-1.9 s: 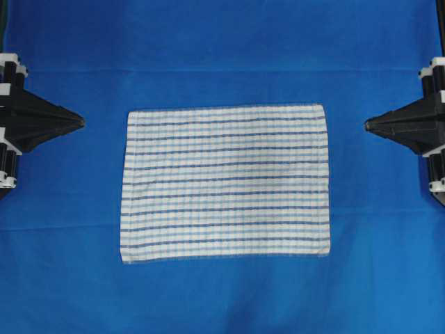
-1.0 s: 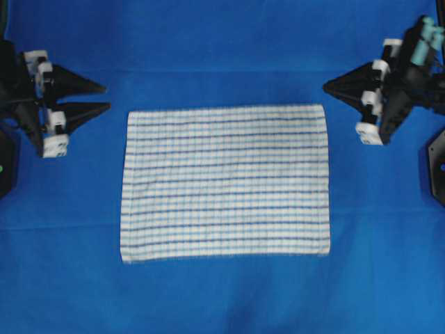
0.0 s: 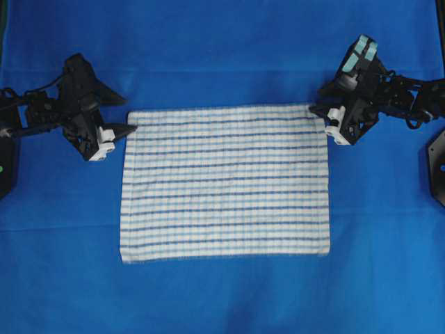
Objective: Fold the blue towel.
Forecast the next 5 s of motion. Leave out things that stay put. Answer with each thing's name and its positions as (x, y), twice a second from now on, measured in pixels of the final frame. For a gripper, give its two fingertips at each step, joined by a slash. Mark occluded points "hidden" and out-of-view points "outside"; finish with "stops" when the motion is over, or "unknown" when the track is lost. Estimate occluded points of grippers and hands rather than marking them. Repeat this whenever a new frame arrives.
blue-striped white towel: (225, 183) (225, 182) (226, 178) (227, 180) (225, 204) (224, 213) stops
robot's left gripper: (128, 100)/(139, 129) (132, 115)/(133, 119) (135, 99)/(136, 102) (132, 118)/(133, 122) (121, 185)/(121, 189) (117, 229)/(116, 233) (123, 232)/(121, 239) (127, 207)/(117, 245) (125, 159)/(122, 197) (135, 166)/(135, 200) (133, 170)/(133, 188)
robot's right gripper: (314, 118)/(328, 91) (318, 113)/(323, 102) (324, 106)/(330, 94) (323, 117)/(328, 105) (322, 196)/(322, 182) (325, 232)/(325, 217) (323, 240)/(322, 226) (320, 255)/(316, 213) (325, 199)/(328, 161) (321, 199)/(328, 163) (321, 194)/(327, 167)

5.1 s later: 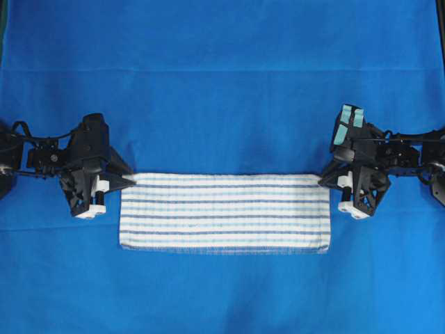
blue-striped white towel: (225, 214) (225, 209) (225, 197) (238, 181) (255, 164) (273, 154) (291, 151) (306, 147) (304, 150) (288, 157) (271, 161)
robot's left gripper: (132, 174)/(132, 185) (131, 179)/(131, 183) (128, 172)/(128, 177) (126, 184)/(125, 189) (160, 231)/(159, 236) (241, 260)/(240, 266) (309, 263)/(308, 269) (330, 254)/(329, 261) (345, 252)/(344, 258) (282, 252)/(281, 257) (251, 251)/(250, 256)
robot's right gripper: (322, 190)/(326, 172) (323, 187)/(325, 175) (326, 185)/(327, 171) (328, 179)/(329, 164) (322, 99)/(328, 87) (310, 60)/(317, 49) (291, 43)/(299, 31) (294, 38)/(301, 27) (308, 46)/(316, 34) (268, 60)/(275, 49) (248, 65)/(254, 53)

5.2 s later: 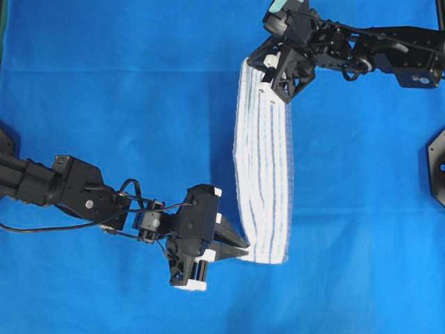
blue-striped white towel: (264, 162) (254, 162) (252, 165) (252, 165) (252, 165) (252, 165) (252, 165) (252, 165) (252, 166) (252, 171) (252, 183)
robot's left gripper: (250, 251)/(249, 257) (241, 230)/(234, 271) (210, 182)/(206, 224) (183, 115)/(185, 155) (200, 86)/(208, 123) (218, 53)/(231, 83) (219, 56)/(233, 85) (220, 62)/(228, 78) (224, 71)/(225, 75) (228, 64)/(229, 68) (226, 120)/(226, 124)
robot's right gripper: (247, 67)/(254, 55) (242, 76)/(259, 44) (286, 88)/(300, 52) (313, 122)/(322, 83) (301, 97)/(316, 63) (285, 80)/(303, 53) (280, 86)/(298, 60) (280, 87)/(295, 67) (282, 86)/(289, 75) (287, 78)/(294, 68) (283, 120)/(288, 108)

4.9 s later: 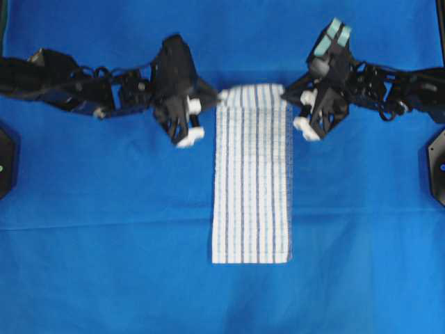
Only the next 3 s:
blue-striped white towel: (252, 175) (252, 197) (252, 210) (252, 214) stops
robot's left gripper: (225, 98)/(227, 102) (222, 192)/(222, 197) (213, 249)/(212, 254) (212, 245)/(211, 251) (214, 225)/(207, 263) (194, 198)/(184, 241) (127, 151)/(118, 196)
robot's right gripper: (282, 103)/(289, 92) (286, 187)/(288, 173) (289, 236)/(290, 221) (287, 241)/(287, 226) (280, 258)/(280, 218) (300, 240)/(292, 193) (363, 186)/(355, 135)

